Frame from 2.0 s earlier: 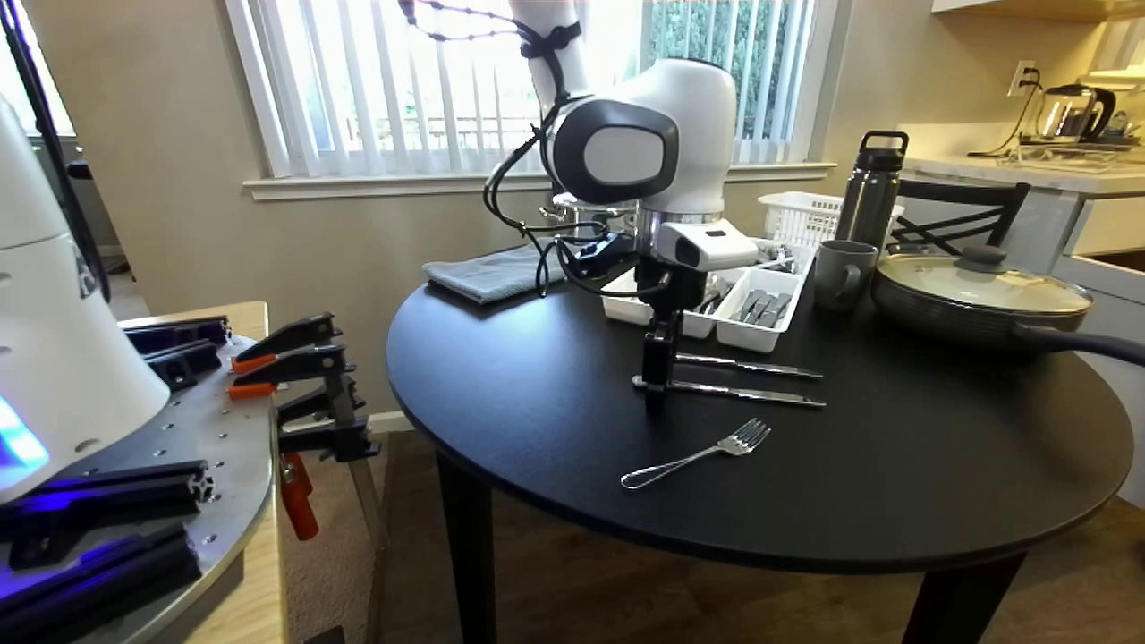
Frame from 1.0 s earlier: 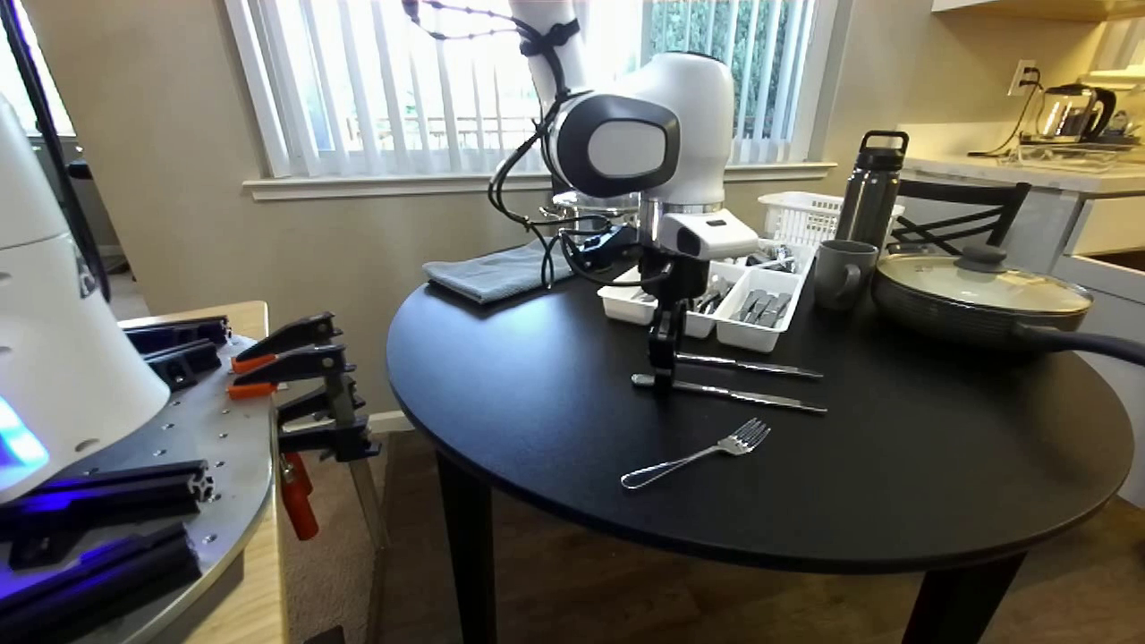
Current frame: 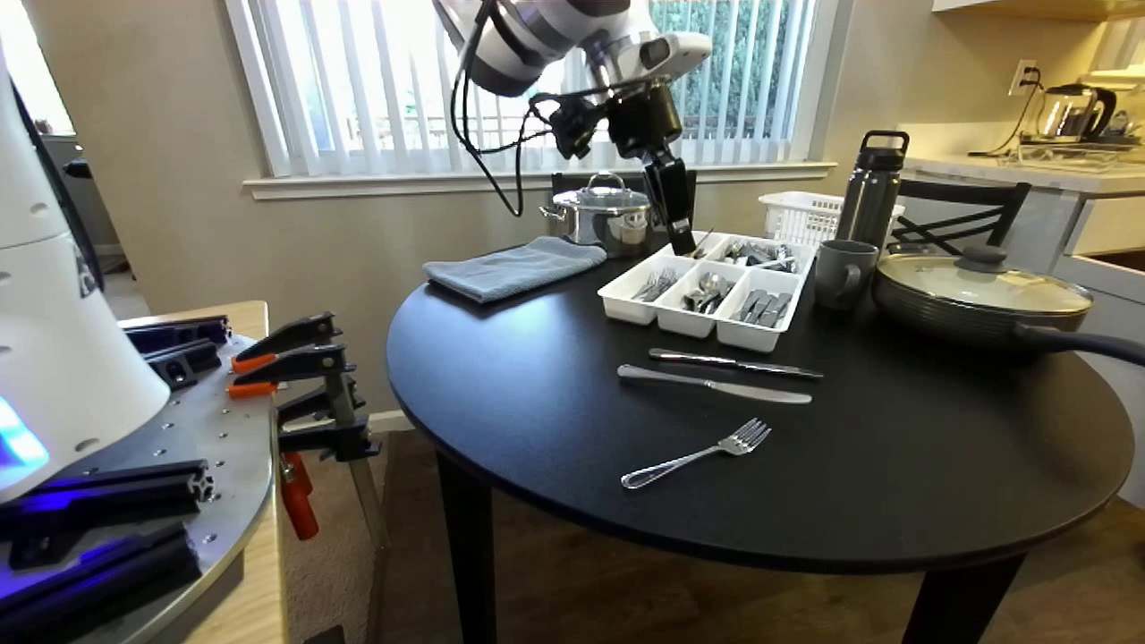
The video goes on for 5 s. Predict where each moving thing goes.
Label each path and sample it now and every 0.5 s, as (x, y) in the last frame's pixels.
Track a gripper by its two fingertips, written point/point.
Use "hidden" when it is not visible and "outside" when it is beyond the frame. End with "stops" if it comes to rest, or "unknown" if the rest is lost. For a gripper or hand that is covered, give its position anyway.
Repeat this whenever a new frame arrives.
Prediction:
gripper: (689, 253)/(686, 254) (684, 264)/(679, 263) (669, 331)/(658, 307) (662, 363)/(652, 320) (676, 356)/(671, 317) (668, 369)/(665, 332) (653, 405)/(658, 370) (660, 396)/(663, 379) (662, 391)/(664, 382) (676, 348)/(677, 340) (675, 310)/(674, 296)

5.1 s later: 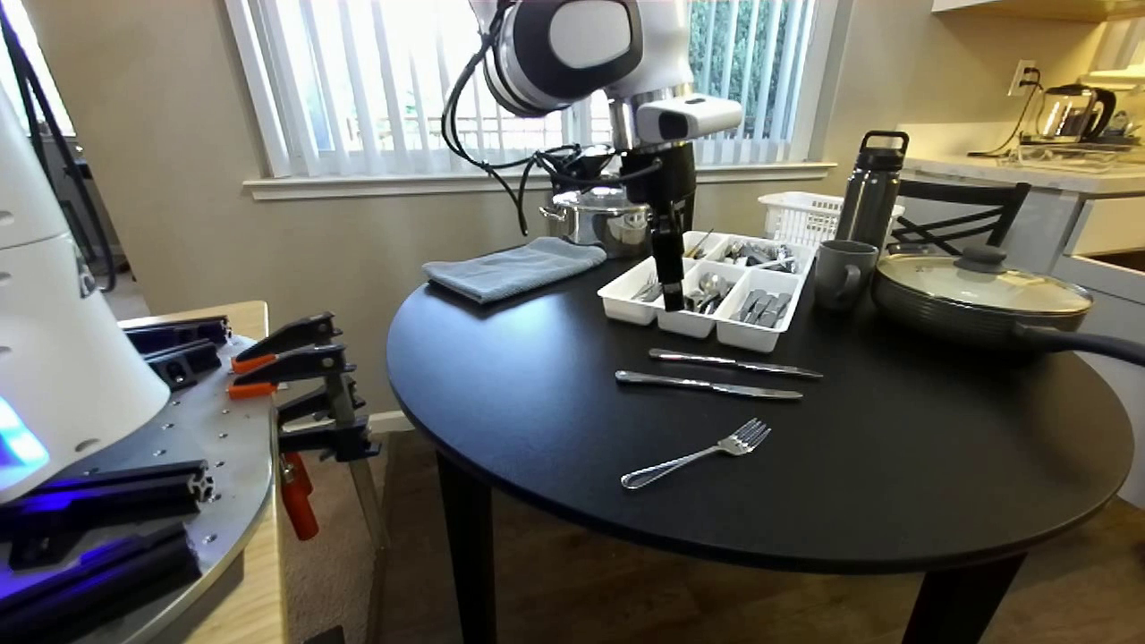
silver table knife: (707, 385) (707, 385) (707, 385) (709, 385) (715, 387) (717, 358) (709, 268) (719, 228) (750, 246) (766, 274) (767, 292)
gripper: (675, 310)/(674, 294) (656, 339)/(656, 309) (648, 395)/(652, 362) (652, 398)/(653, 381) (654, 392)/(654, 386) (669, 365)/(669, 359) (682, 255)/(676, 255) (725, 218)/(716, 220) (763, 239)/(752, 242) (772, 271)/(761, 273) (774, 290)/(763, 292)

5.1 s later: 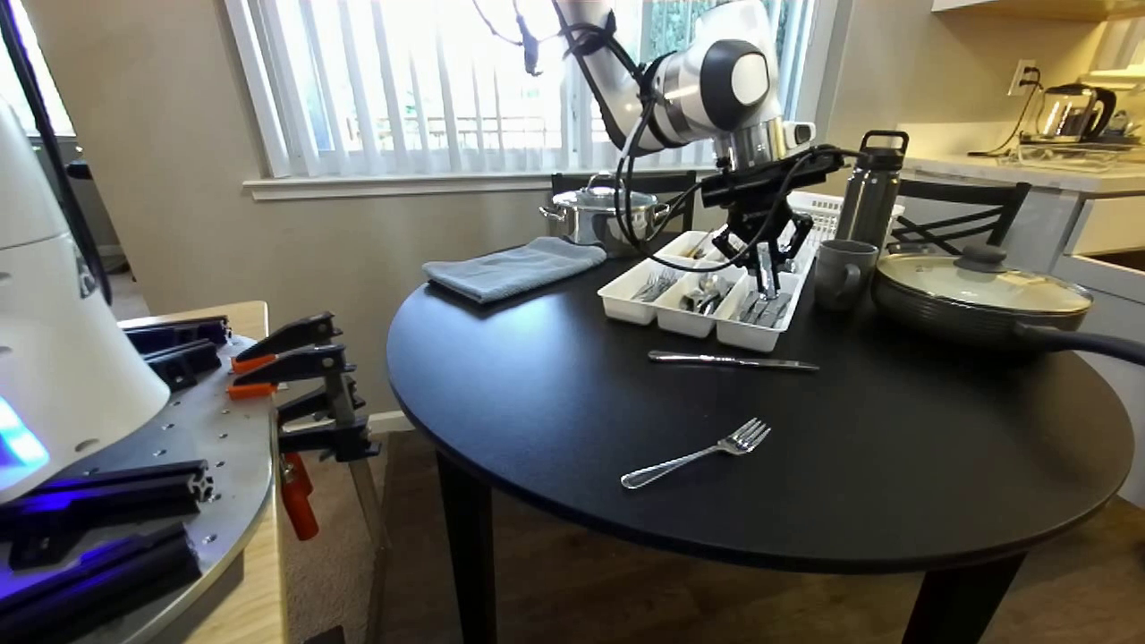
gripper: (775, 289)/(764, 291) (783, 287)/(754, 289) (771, 241)/(715, 241) (710, 250)/(665, 236) (680, 301)/(655, 273) (683, 354)/(668, 320) (688, 373)/(678, 340) (693, 375)/(686, 346) (699, 386)/(692, 360) (703, 383)/(700, 371) (703, 381)/(701, 374)

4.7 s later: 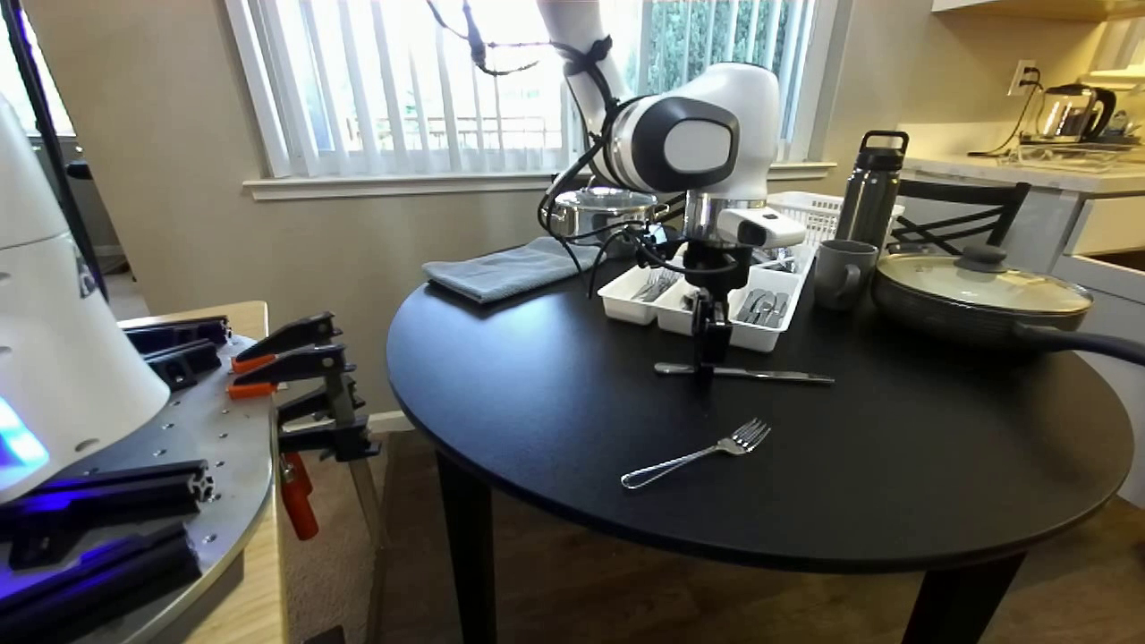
silver table knife: (744, 374) (746, 355) (746, 326) (729, 277) (725, 243) (750, 260) (767, 275) (769, 288) (763, 305) stops
gripper: (704, 381)/(702, 374) (702, 379)/(700, 373) (705, 337)/(703, 333) (706, 275)/(698, 275) (720, 248)/(709, 250) (762, 271)/(748, 273) (779, 281)/(764, 284) (781, 283)/(767, 286) (789, 278)/(756, 284) (778, 223)/(720, 235) (703, 264)/(649, 260)

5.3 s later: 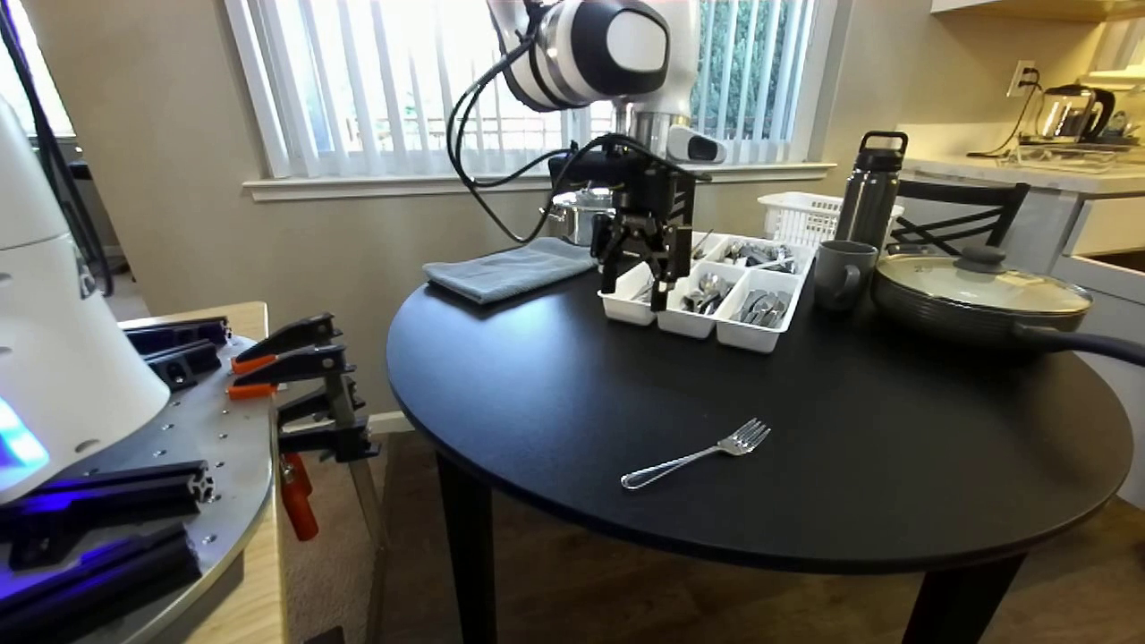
silver fork: (698, 454) (698, 454) (698, 454) (698, 454) (698, 455) (691, 442) (684, 403) (695, 331) (698, 253) (685, 223) (669, 230)
gripper: (656, 311)/(611, 296) (661, 383)/(614, 356) (703, 409)/(645, 380) (719, 466)/(658, 426) (712, 477)/(658, 438) (703, 456)/(680, 438) (690, 418)/(683, 413) (705, 338)/(699, 337) (713, 247)/(708, 248) (688, 214)/(683, 215) (671, 234)/(667, 235)

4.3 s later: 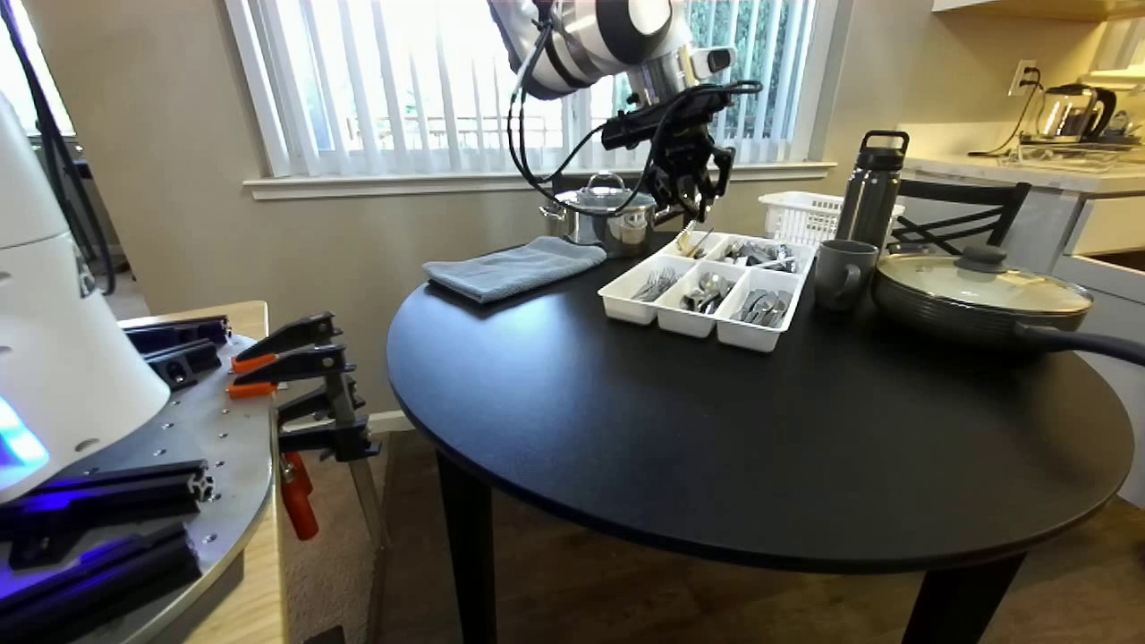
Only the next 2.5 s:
silver fork: (692, 220) (677, 227) (661, 234) (654, 273) (649, 288) (648, 290)
gripper: (704, 223)/(698, 224) (677, 221)/(672, 221) (662, 241)/(658, 241) (658, 250)/(651, 249) (672, 249)/(642, 244) (683, 246)/(635, 238)

